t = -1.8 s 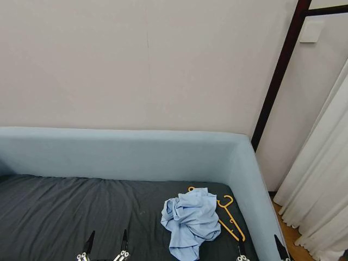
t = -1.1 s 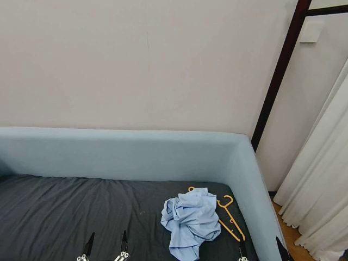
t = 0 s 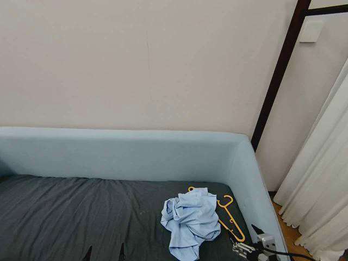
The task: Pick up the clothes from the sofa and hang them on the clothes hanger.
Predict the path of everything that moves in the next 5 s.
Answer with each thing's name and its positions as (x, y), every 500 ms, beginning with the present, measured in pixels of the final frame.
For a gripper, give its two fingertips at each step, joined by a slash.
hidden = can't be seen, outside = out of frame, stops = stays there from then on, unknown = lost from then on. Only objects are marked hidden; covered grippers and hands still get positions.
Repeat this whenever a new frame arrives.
light blue shirt: (190, 220) (190, 220) (190, 220) (190, 220) (189, 220) (180, 209) (174, 187) (173, 175) (159, 161) (152, 152) (190, 156)
robot's left gripper: (92, 249)/(121, 245) outside/(118, 258) outside outside outside outside outside/(114, 259) outside/(114, 256) outside/(112, 258) outside/(109, 259) outside/(113, 260)
robot's right gripper: (251, 227)/(230, 231) (216, 213)/(201, 223) (188, 210)/(176, 224) (188, 212)/(183, 219) (188, 217)/(188, 217) (184, 183)/(184, 183) (178, 138)/(178, 139) (174, 114)/(174, 114) (153, 98)/(153, 98) (165, 73)/(165, 73) (212, 73)/(212, 73)

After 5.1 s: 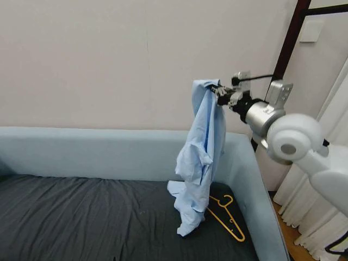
light blue shirt: (199, 157) (195, 206) (185, 203) (180, 210) (179, 219) (177, 222) stops
robot's left gripper: outside/(113, 260) outside outside outside outside outside (95, 256)/(123, 252) (111, 232)/(135, 231) (146, 228)/(167, 226) (175, 226)/(194, 222) (177, 229)/(193, 224)
robot's right gripper: (211, 77)/(211, 77) (182, 169)/(182, 169) (136, 180)/(136, 180) (131, 208)/(129, 209) (155, 221)/(145, 231) (182, 222)/(166, 238) (213, 213)/(196, 224) (223, 203)/(205, 212) (244, 204)/(223, 210) (261, 213)/(239, 218) (264, 215)/(241, 220)

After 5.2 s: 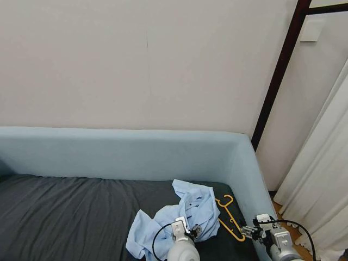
robot's left gripper: (179, 230)/(195, 225) (184, 232)/(194, 229) (185, 234)/(188, 233) (178, 233)/(178, 233) (153, 245)/(153, 245) (137, 257)/(137, 257) (137, 260)/(137, 260) (137, 260)/(137, 260) outside outside outside
robot's right gripper: (264, 215)/(242, 220) (264, 215)/(242, 220) (263, 216)/(241, 220) (258, 213)/(237, 218) (251, 199)/(231, 206) (229, 191)/(218, 208) (186, 189)/(188, 206) (184, 190)/(189, 205) (184, 194)/(189, 206) (185, 199)/(187, 203) (186, 206)/(186, 206)

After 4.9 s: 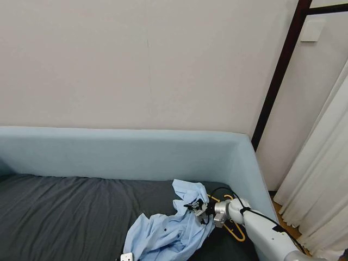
light blue shirt: (172, 228) (168, 217) (155, 184) (146, 137) (152, 136) (156, 146) (162, 168) (169, 191) (176, 213) (174, 215) (171, 216)
robot's left gripper: outside (128, 225)/(128, 225) (119, 153)/(119, 153) (97, 79)/(97, 79) (98, 62)/(98, 62) (96, 81)/(96, 81) (88, 77)/(89, 77) (109, 104)/(109, 104) (133, 158)/(133, 159) (123, 161)/(123, 161) (116, 157)/(116, 157)
robot's right gripper: (186, 207)/(186, 207) (185, 182)/(185, 182) (192, 120)/(192, 120) (192, 64)/(192, 64) (205, 83)/(205, 83) (215, 75)/(215, 75) (250, 66)/(249, 66) (247, 103)/(247, 103) (206, 147)/(206, 147) (191, 148)/(191, 148) (185, 146)/(185, 146)

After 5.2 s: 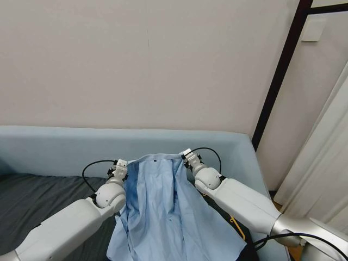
orange clothes hanger: (219, 212) (219, 212) (219, 212) (219, 212) (219, 212) (219, 211) (214, 200) (206, 173) (196, 192) (173, 202) (177, 197)
robot's left gripper: (120, 165)/(120, 165) (124, 171)/(124, 171) (126, 179)/(126, 179) (126, 183)/(126, 183) (126, 184)/(126, 184) (127, 185)/(127, 185) (126, 187)/(126, 187) (125, 186)/(125, 186) (125, 181)/(125, 181) (128, 183)/(128, 183) (136, 185)/(136, 185)
robot's right gripper: (187, 153)/(187, 153) (197, 161)/(191, 165) (225, 181)/(211, 188) (235, 205)/(220, 210) (233, 212)/(222, 214) (230, 215)/(228, 215) (225, 201)/(224, 201) (218, 178)/(217, 178) (218, 196)/(217, 196) (194, 206)/(194, 206) (190, 203)/(190, 204)

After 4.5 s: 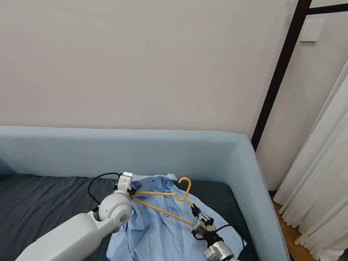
light blue shirt: (171, 223) (173, 222) (174, 221) (172, 219) (169, 214) (165, 210) (161, 210) (159, 211) (159, 211) (158, 212) (157, 214)
orange clothes hanger: (173, 202) (177, 197) (177, 191) (174, 185) (171, 176) (169, 167) (163, 163) (161, 164) (160, 165) (159, 167) (156, 169)
robot's left gripper: (128, 183)/(128, 183) (136, 185)/(136, 185) (154, 184)/(154, 185) (169, 184)/(169, 184) (156, 198)/(158, 198) (138, 199)/(152, 205) (128, 134)/(148, 151) (127, 130)/(141, 146) (143, 141)/(151, 158) (144, 153)/(149, 169) (146, 162)/(149, 174)
robot's right gripper: (194, 206)/(194, 206) (190, 203)/(190, 204) (195, 193)/(194, 194) (191, 183)/(190, 184) (191, 178)/(190, 179) (189, 165)/(188, 165) (186, 161)/(185, 162) (180, 159)/(179, 159) (182, 160)/(182, 161) (180, 161)/(179, 162) (178, 162)/(178, 162)

